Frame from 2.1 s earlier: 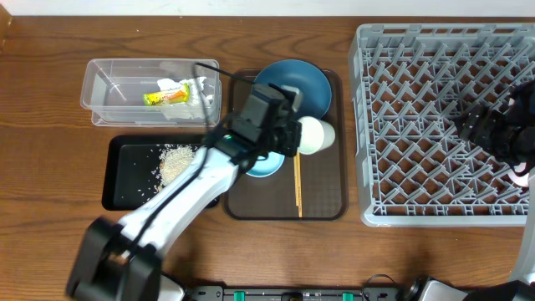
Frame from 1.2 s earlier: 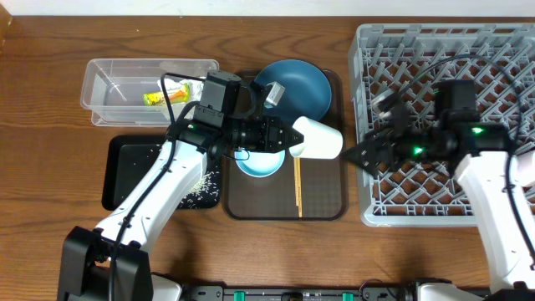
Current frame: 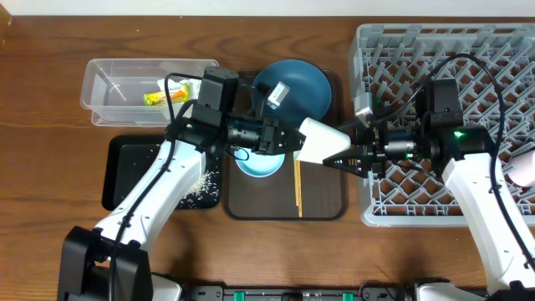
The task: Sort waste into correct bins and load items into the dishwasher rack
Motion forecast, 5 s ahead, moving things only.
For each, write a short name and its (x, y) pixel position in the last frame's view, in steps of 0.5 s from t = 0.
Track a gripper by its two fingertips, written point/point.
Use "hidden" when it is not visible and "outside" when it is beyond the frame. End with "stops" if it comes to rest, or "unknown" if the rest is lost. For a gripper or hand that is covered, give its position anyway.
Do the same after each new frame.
white cup: (323, 142) (329, 140) (414, 117) (478, 148) (487, 169) stops
dark blue plate: (291, 94) (291, 94) (291, 94) (291, 94) (291, 94) (291, 94) (291, 94) (291, 94) (287, 98) (358, 58) (444, 33)
robot's left gripper: (311, 144)/(311, 144) (297, 140)/(306, 138) (233, 143)/(251, 141) (224, 138)/(244, 137) (223, 138)/(244, 137) (221, 142)/(244, 140) (212, 150)/(235, 148) stops
robot's right gripper: (324, 158)/(325, 138) (329, 153)/(337, 137) (407, 125)/(430, 125) (481, 149)/(504, 161) (476, 165)/(503, 181) (483, 114)/(515, 132) (363, 73)/(393, 72) (313, 89)/(334, 88) (324, 99)/(324, 99) (374, 48)/(374, 48) outside

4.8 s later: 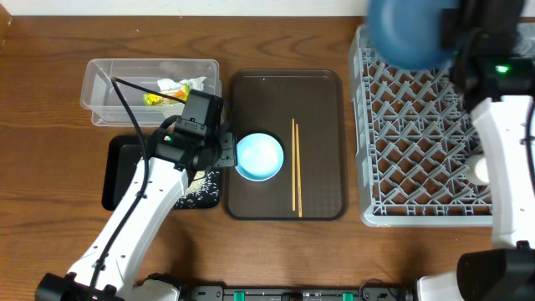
dark blue plate: (411, 28) (494, 40) (523, 48) (518, 52) (513, 55) hidden hidden (513, 55) stops
small light blue bowl: (259, 156) (259, 156) (259, 156) (259, 156) (259, 156) (259, 156) (259, 156) (259, 156) (258, 157) (257, 157) (302, 117)
robot's left gripper: (209, 152)/(232, 150) (209, 152)/(232, 150) (209, 152)/(232, 150) (209, 152)/(232, 150) (209, 152)/(232, 150) (209, 152)/(232, 150) (191, 159)/(215, 155) (160, 169)/(182, 160) stops
robot's right gripper: (482, 4)/(482, 4) outside outside outside (515, 66)/outside (494, 51)/outside (366, 64)/(397, 54) (288, 122)/(304, 115) (273, 150)/(280, 147) (276, 151)/(283, 148) (284, 148)/(284, 148)

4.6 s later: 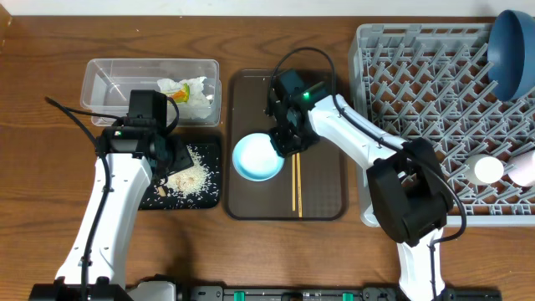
small light blue bowl: (258, 157) (318, 103) (374, 52) hidden (467, 71) (463, 74) hidden hidden (435, 100) stops
robot's right gripper: (279, 153)/(283, 152) (297, 128)/(297, 128) (422, 42)/(422, 42) (486, 45)/(486, 45) (482, 71)/(482, 71) (451, 85)/(456, 84) (404, 99)/(425, 97) (335, 102)/(364, 99) (293, 156)/(318, 153) (300, 177)/(322, 176) (306, 176)/(318, 175)

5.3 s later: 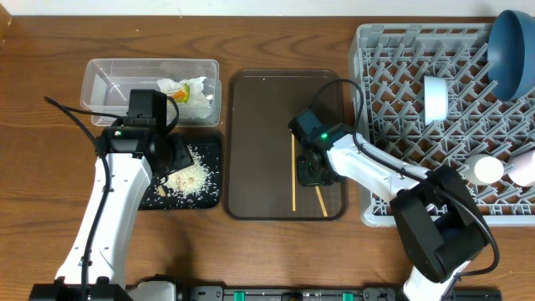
wooden chopstick: (313, 171) (321, 160) (361, 130) (379, 134) (374, 146) (376, 149) stops
wooden chopstick: (293, 165) (293, 165) (293, 165) (293, 165) (293, 165) (293, 165) (294, 165) (302, 165) (355, 123) (375, 130) (376, 147)
robot's left gripper: (160, 168)/(183, 158) (160, 168)/(183, 158) (160, 168)/(183, 158) (160, 168)/(183, 158) (160, 168)/(183, 158) (160, 168)/(183, 158) (160, 168)/(183, 158) (160, 168)/(183, 158) (160, 168)/(183, 158) (160, 168)/(183, 158) (158, 162)/(188, 148)
robot's right gripper: (313, 179)/(317, 179) (319, 178)/(319, 178) (377, 128)/(377, 128) (380, 144)/(380, 144) (365, 113)/(385, 112) (297, 133)/(316, 129) (285, 170)/(300, 168) (299, 173)/(299, 173) (355, 118)/(355, 118) (382, 133)/(384, 133) (374, 113)/(399, 113)

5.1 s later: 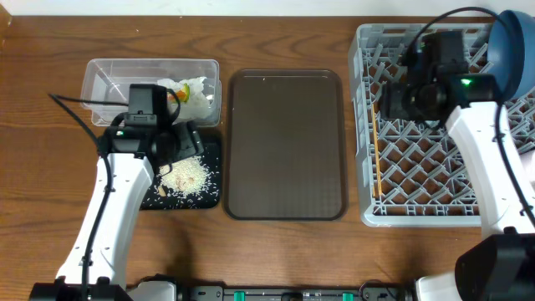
robot's left gripper: (165, 152)/(197, 141) (179, 177)/(214, 172) (168, 189)/(207, 186) (157, 188)/(200, 188) stops
robot's right gripper: (380, 104)/(407, 106) (386, 129)/(415, 133) (381, 152)/(424, 154) (389, 177)/(434, 178) (389, 180)/(433, 182) (395, 178)/(442, 178) (388, 171)/(434, 169) stops

